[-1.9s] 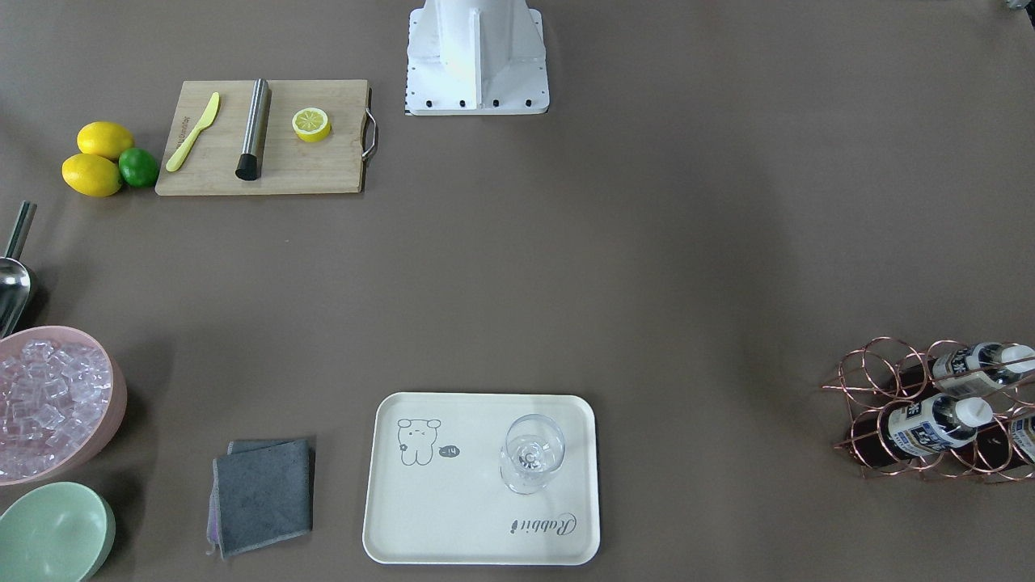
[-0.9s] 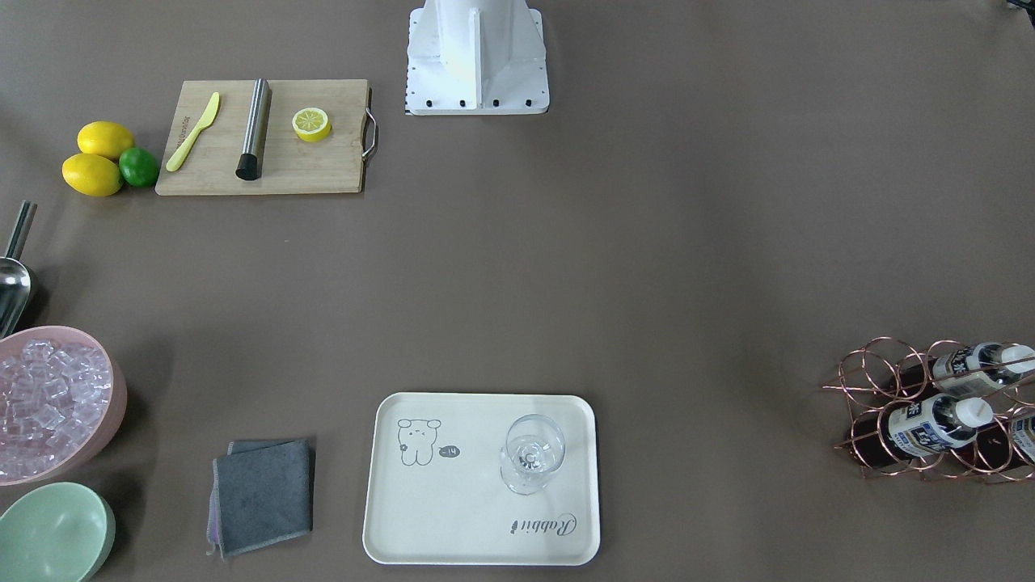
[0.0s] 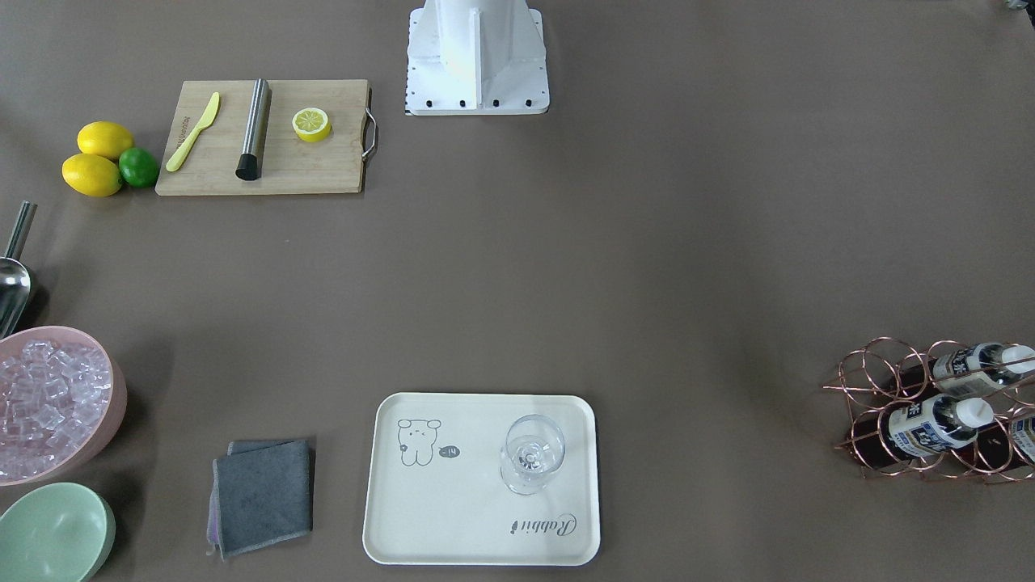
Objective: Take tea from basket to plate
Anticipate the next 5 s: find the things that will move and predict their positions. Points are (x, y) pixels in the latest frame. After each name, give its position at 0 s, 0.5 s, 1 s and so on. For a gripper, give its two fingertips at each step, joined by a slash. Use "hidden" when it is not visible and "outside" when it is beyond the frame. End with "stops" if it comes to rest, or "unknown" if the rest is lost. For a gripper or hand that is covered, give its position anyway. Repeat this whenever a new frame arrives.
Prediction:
copper wire basket: (944, 409) (928, 382) (912, 356) (841, 328) (731, 301) (620, 274) (553, 253) (511, 235) (490, 226) stops
white-capped tea bottle: (917, 430) (898, 409) (878, 387) (801, 362) (683, 333) (564, 305) (495, 282) (453, 264) (432, 254) stops
white-capped tea bottle: (965, 372) (946, 344) (927, 317) (852, 291) (738, 266) (624, 240) (555, 220) (512, 203) (489, 194) stops
white-capped tea bottle: (1020, 440) (1012, 414) (1004, 388) (932, 360) (812, 331) (693, 302) (621, 279) (577, 259) (554, 248) stops
robot's left gripper: outside outside outside (1017, 256)/(1004, 237) (852, 242)/(843, 223) (665, 220)/(660, 203) (560, 189)/(557, 173) (512, 170)/(510, 155) (503, 165)/(501, 150) stops
robot's right gripper: outside outside outside outside outside (77, 289)/outside (186, 264)/(109, 314) (280, 233)/(207, 282) (304, 198)/(235, 245) (365, 169)/(296, 208) (399, 173)/(332, 208)

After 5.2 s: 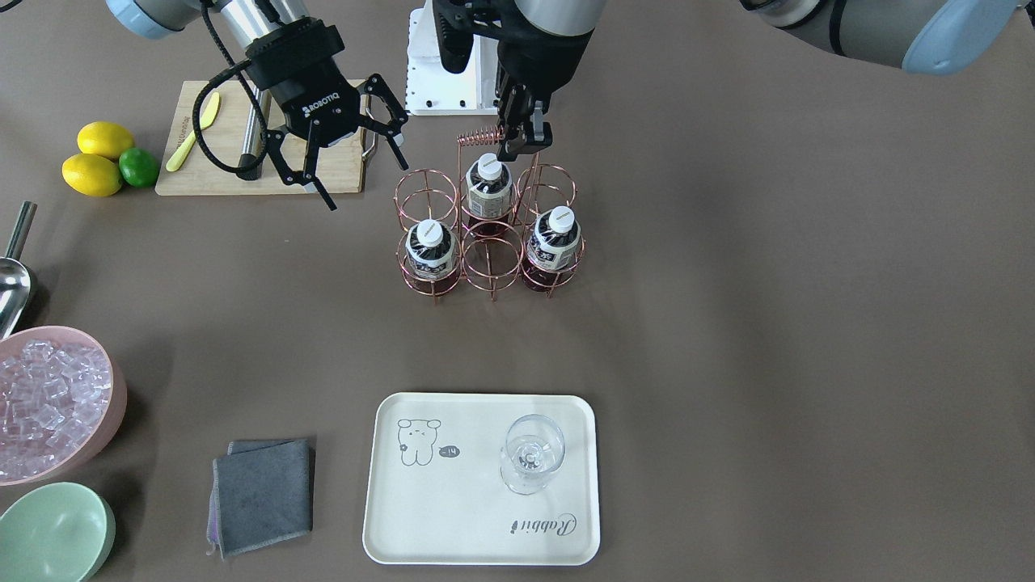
white-capped tea bottle: (430, 252) (430, 252) (430, 251) (430, 251) (432, 252) (433, 252) (434, 251) (427, 244) (425, 235) (415, 231) (352, 252)
robot's left gripper: (501, 164)/(499, 149) (503, 165)/(500, 150) (504, 166)/(501, 151) (505, 167)/(502, 153) (512, 177)/(509, 163) stops
robot's right gripper: (403, 170)/(338, 206) (416, 179)/(356, 219) (426, 190)/(369, 231) (443, 201)/(386, 242) (455, 217)/(399, 256) (464, 219)/(419, 251) (455, 231)/(435, 246) (447, 220)/(425, 235) (446, 214)/(423, 231) (441, 195)/(417, 212) (408, 185)/(379, 206)

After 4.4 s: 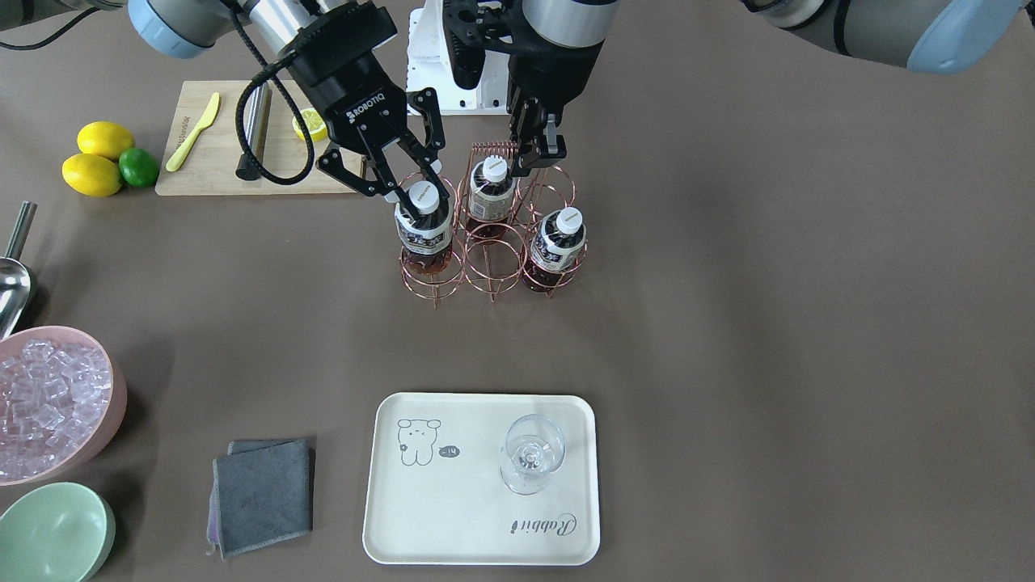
copper wire basket: (492, 230) (491, 230) (490, 230) (529, 245) (574, 263) (667, 286) (820, 315) (888, 336) (938, 355) (948, 368) (955, 380)
white-capped tea bottle: (424, 228) (360, 249) (297, 270) (292, 351) (298, 443) (331, 488) (402, 473) (415, 468) stops
white-capped tea bottle: (492, 194) (491, 195) (490, 195) (530, 210) (577, 227) (668, 247) (818, 273) (894, 296) (956, 319) (968, 333) (977, 347)
white-capped tea bottle: (556, 247) (556, 247) (555, 247) (600, 262) (653, 278) (751, 301) (909, 332) (971, 362) (1013, 391) (1019, 405) (1023, 417)
robot's left gripper: (515, 179)/(512, 165) (515, 179)/(511, 164) (515, 179)/(511, 164) (525, 177)/(521, 162) (604, 184)/(597, 168) (757, 209)/(746, 192) (962, 223)/(946, 206) outside outside outside outside
robot's right gripper: (443, 197)/(419, 215) (417, 184)/(389, 205) (309, 232)/(275, 252) (231, 300)/(197, 318) (230, 419)/(195, 438) (345, 491)/(310, 508) (412, 469)/(381, 482) (428, 456)/(399, 468) (445, 441)/(379, 468) (447, 434)/(367, 467) (455, 362)/(366, 397)

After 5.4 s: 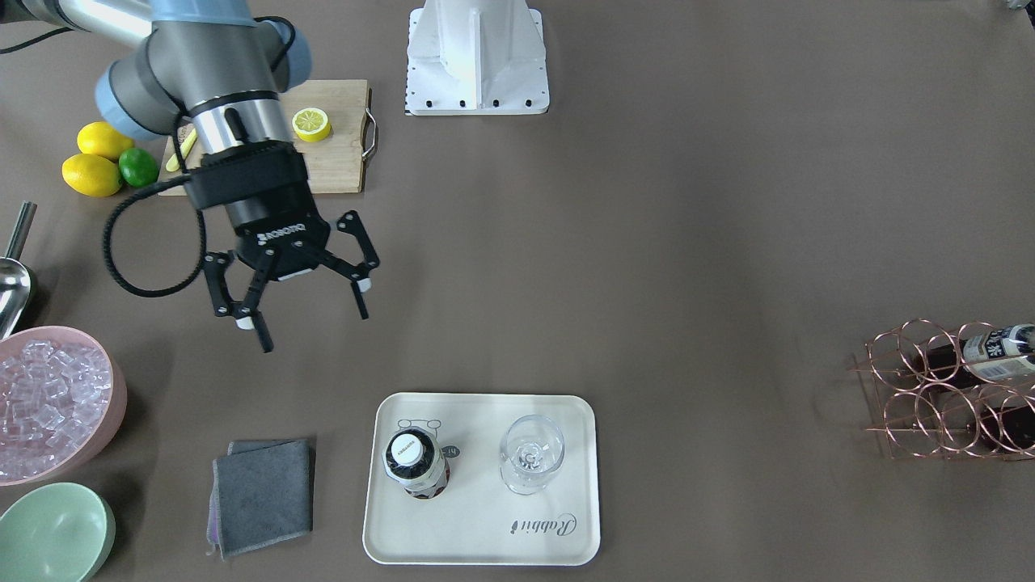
copper wire basket: (961, 390) (961, 390) (961, 393) (960, 396) (958, 402) (956, 407) stops
robot's right gripper: (356, 317)/(268, 347) (204, 266)/(129, 287) (94, 252)/(23, 252) outside outside outside outside outside outside stops

